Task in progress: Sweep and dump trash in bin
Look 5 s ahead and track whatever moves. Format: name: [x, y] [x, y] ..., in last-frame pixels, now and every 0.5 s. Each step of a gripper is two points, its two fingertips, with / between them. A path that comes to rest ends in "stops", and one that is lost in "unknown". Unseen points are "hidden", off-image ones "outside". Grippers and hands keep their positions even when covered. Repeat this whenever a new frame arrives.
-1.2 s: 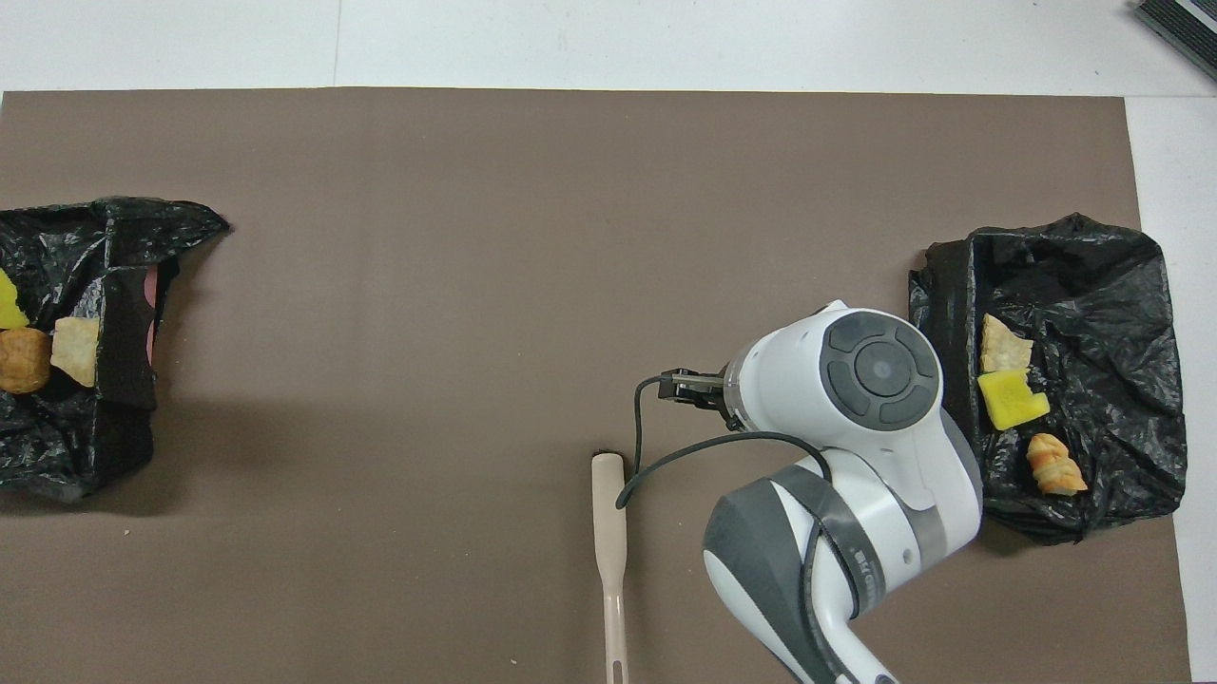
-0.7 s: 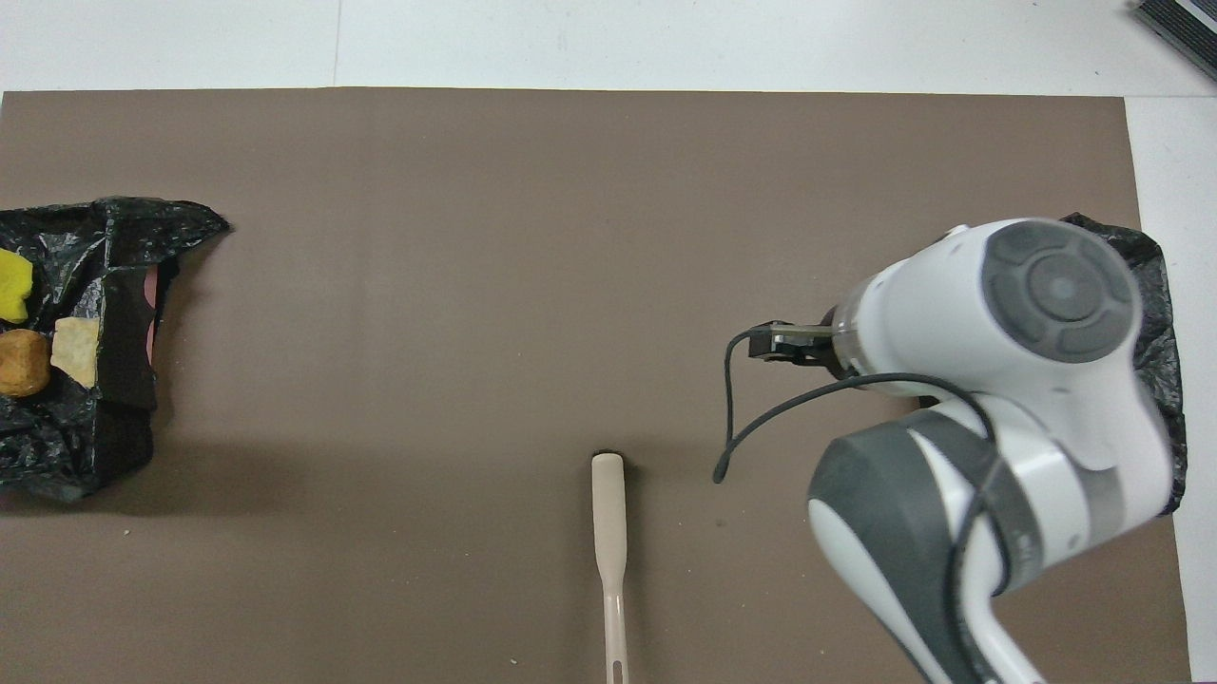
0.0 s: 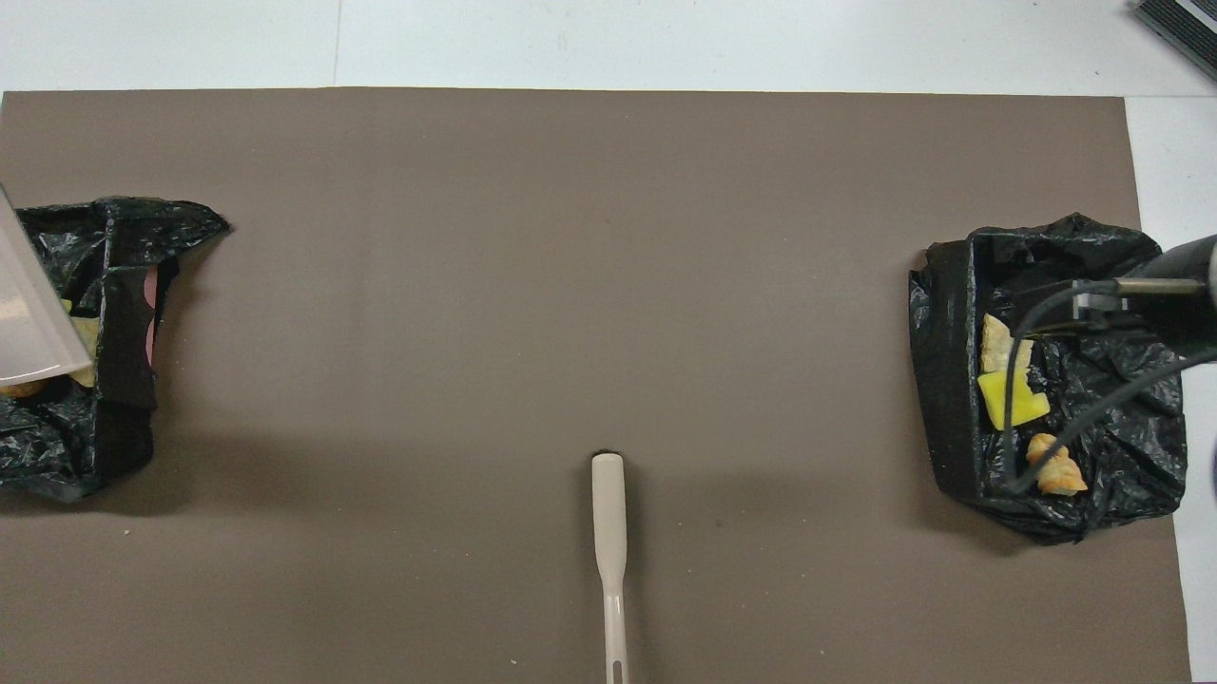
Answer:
beige dustpan: [4, 313] [111, 246] [264, 221] [449, 241] [572, 272] [597, 292] stops
robot's left gripper: outside outside [242, 319]/[211, 314] [456, 338]/[428, 337] [594, 358]/[570, 358] [613, 367]/[572, 368] [557, 320]/[481, 328] [368, 267]/[283, 269] [222, 267]/[135, 261] [124, 286]/[30, 280] [97, 343]/outside
robot's right gripper: [1134, 330]/[1023, 324] [1183, 335]/[1069, 334] [1208, 336]/[1094, 334] [1215, 337]/[1102, 334] [1215, 338]/[1101, 335] [1210, 340]/[1097, 339] [1203, 344]/[1090, 344] [1202, 348]/[1090, 348] [1202, 350]/[1089, 350] [1205, 355]/[1093, 358] [1203, 357]/[1091, 361]

